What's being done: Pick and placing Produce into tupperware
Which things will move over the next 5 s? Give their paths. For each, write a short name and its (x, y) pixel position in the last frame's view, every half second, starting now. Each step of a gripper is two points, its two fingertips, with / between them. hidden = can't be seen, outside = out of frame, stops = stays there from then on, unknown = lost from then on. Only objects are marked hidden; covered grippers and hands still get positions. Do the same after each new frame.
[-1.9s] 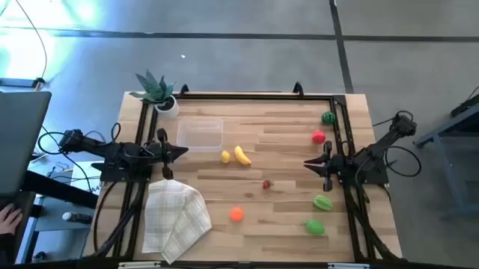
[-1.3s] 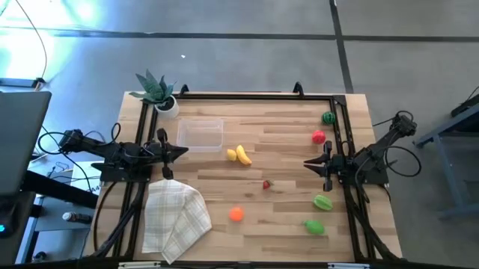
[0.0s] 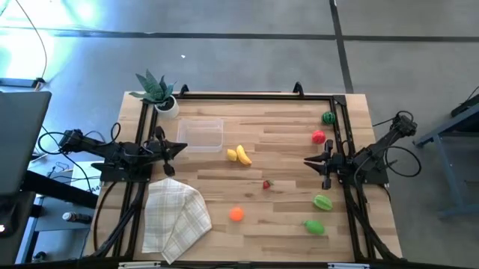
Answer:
clear plastic container: (200, 135) (200, 135) (200, 135) (200, 135) (200, 135) (200, 135) (202, 135) (210, 135) (226, 134) (238, 135) (238, 138)
robot's left gripper: (187, 144)/(187, 144) (178, 133)/(178, 133) (174, 128)/(174, 128) (164, 114)/(164, 114) (190, 128)/(190, 128) (207, 123)/(207, 123) (218, 137)/(218, 137) (229, 135)/(229, 135) (249, 136)/(249, 136) (257, 137)/(257, 137) (235, 145)/(235, 145)
robot's right gripper: (304, 162)/(304, 160) (310, 154)/(310, 152) (316, 147)/(316, 145) (316, 142)/(316, 140) (317, 137)/(317, 136) (316, 138)/(316, 136) stops

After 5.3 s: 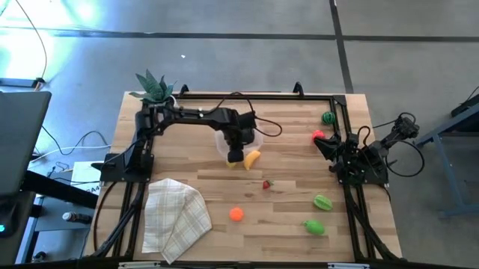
clear plastic container: (239, 141) (240, 143) (242, 146) (245, 150) (245, 149) (245, 147) (245, 144) stops
yellow lemon: (231, 161) (237, 165) (237, 167) (239, 171) stops
yellow banana: (251, 159) (252, 162) (254, 166) (255, 173) stops
robot's left gripper: (240, 150)/(240, 150) (251, 144)/(251, 144) (253, 158)/(253, 158) (252, 155)/(252, 155) (250, 142)/(250, 142) (245, 136)/(245, 136) (244, 132)/(244, 132) (245, 131)/(245, 131) (254, 124)/(254, 124) (216, 108)/(216, 108) (190, 134)/(190, 134)

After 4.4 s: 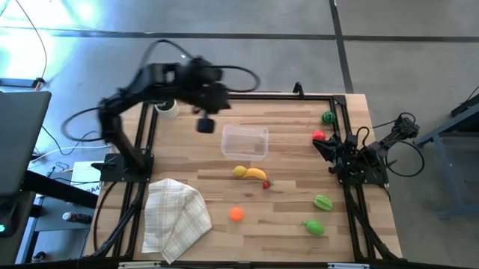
robot's left gripper: (227, 108)/(227, 108) (194, 130)/(194, 130) (177, 133)/(177, 133) stops
robot's right gripper: (313, 142)/(313, 140) (313, 142)/(313, 140) (313, 142)/(313, 140) (313, 141)/(313, 140) (319, 138)/(319, 137) (342, 128)/(340, 125) (320, 147)/(318, 142) (320, 181)/(322, 177) (326, 194)/(328, 191) (325, 199)/(328, 194) (323, 199)/(330, 191)

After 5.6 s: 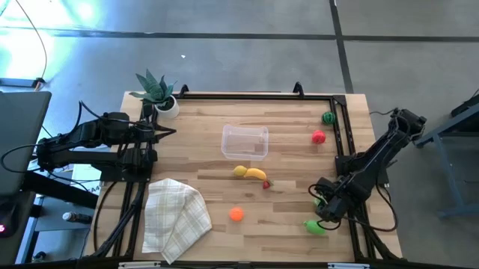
light green starfruit: (323, 203) (322, 202) (322, 202) (322, 202) (321, 201) (321, 199) (320, 197) (299, 172) (264, 132) (234, 121) (234, 129)
robot's right gripper: (322, 207)/(329, 196) (320, 209)/(327, 198) (321, 208)/(328, 196) (319, 208)/(327, 197) (320, 206)/(326, 197) (320, 206)/(325, 198) (319, 207)/(323, 200) (299, 181)/(302, 172) (259, 137)/(262, 126) (232, 130)/(236, 121) (238, 141)/(241, 133)

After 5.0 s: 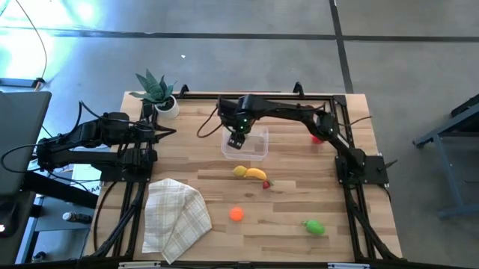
light green starfruit: (234, 129) (234, 130) (234, 134) (235, 137) (236, 139) (236, 140) (236, 141) (237, 142) (237, 142) (237, 142) hidden
robot's right gripper: (238, 141)/(241, 133) (238, 141)/(242, 133) (236, 143)/(240, 136) (236, 144)/(239, 137) (235, 146)/(239, 139) (234, 146)/(238, 139) (234, 147)/(237, 140) (233, 148)/(237, 141) (233, 149)/(237, 140) (235, 144)/(240, 135) (248, 139)/(254, 129)

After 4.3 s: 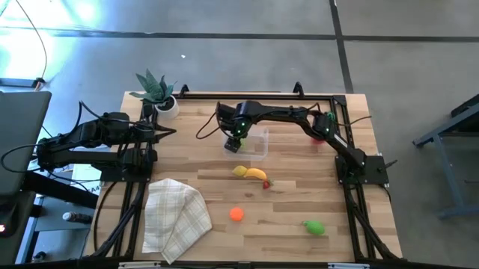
robot's right gripper: (233, 147)/(238, 138) (239, 140)/(245, 131) (255, 146)/(261, 135) (257, 169)/(262, 156) (264, 184)/(271, 173) (263, 182)/(268, 172) (259, 182)/(263, 172) stops

